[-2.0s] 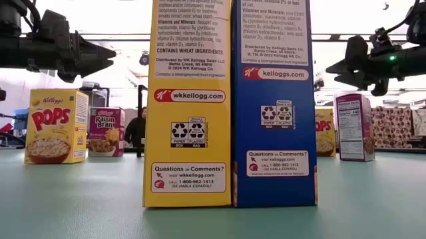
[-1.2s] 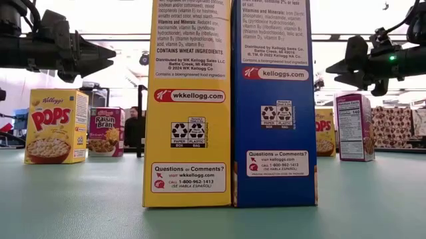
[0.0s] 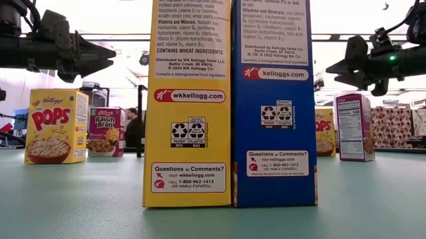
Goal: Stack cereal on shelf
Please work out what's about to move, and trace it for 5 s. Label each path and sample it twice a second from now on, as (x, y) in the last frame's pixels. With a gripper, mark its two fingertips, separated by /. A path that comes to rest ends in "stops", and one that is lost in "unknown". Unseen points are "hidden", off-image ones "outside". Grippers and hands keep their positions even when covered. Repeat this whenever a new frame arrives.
robot's left gripper: (113, 63)/(115, 55) (113, 63)/(115, 55) (113, 63)/(115, 55) (113, 63)/(115, 55) (113, 63)/(115, 55) (113, 61)/(115, 53) (111, 79)/(115, 69) (108, 79)/(114, 67) (103, 87)/(115, 76) (72, 103)/(92, 96) (60, 111)/(90, 105)

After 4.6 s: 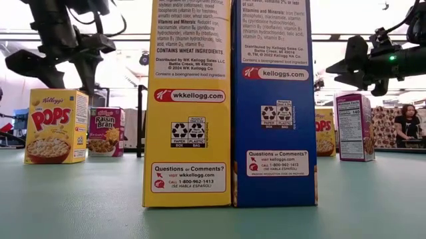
small yellow Pops cereal box: (57, 126) (57, 126) (57, 126) (58, 126) (72, 121) (114, 97) hidden hidden hidden hidden hidden
robot's left gripper: (69, 105)/(90, 98) (62, 109)/(96, 101) (45, 107)/(87, 102) (34, 116)/(80, 117) (50, 117)/(84, 116) (101, 96)/(127, 88) (140, 78)/(159, 69) (158, 85)/(176, 79) (171, 100)/(188, 97) (167, 109)/(185, 106) (170, 110)/(187, 106)

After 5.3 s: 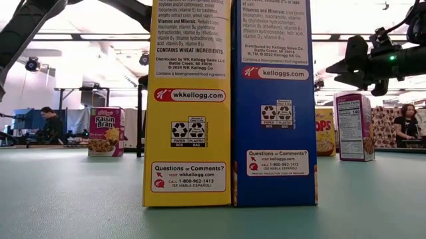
robot's left gripper: (168, 110)/(186, 107) (167, 113)/(184, 110) (166, 113)/(185, 110) (165, 113)/(185, 110) (165, 113)/(186, 110) (166, 112)/(186, 110) (167, 112)/(187, 109) (165, 112)/(187, 110) (164, 110)/(189, 107) (163, 107)/(189, 104) (166, 104)/(195, 99)

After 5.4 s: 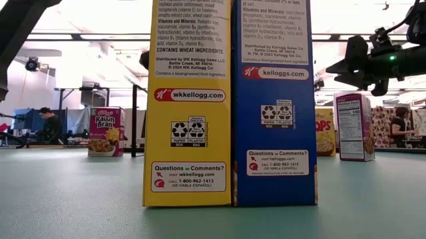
robot's left gripper: (173, 98)/(208, 91) (191, 100)/(228, 89) (191, 108)/(232, 97) (192, 110)/(235, 100) (197, 111)/(230, 103) (208, 97)/(239, 87) (209, 94)/(234, 85) (206, 99)/(227, 91) (205, 101)/(224, 92) (207, 109)/(225, 101) (206, 111)/(224, 102)

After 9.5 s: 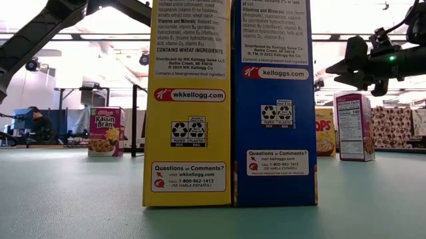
robot's left gripper: (205, 111)/(228, 99) (205, 109)/(228, 97) (197, 98)/(220, 86) (178, 90)/(209, 81) (166, 84)/(201, 76) (142, 68)/(181, 67) (99, 50)/(141, 46) (81, 45)/(129, 15) (139, 62)/(143, 14) (178, 9)/outside (196, 32)/outside

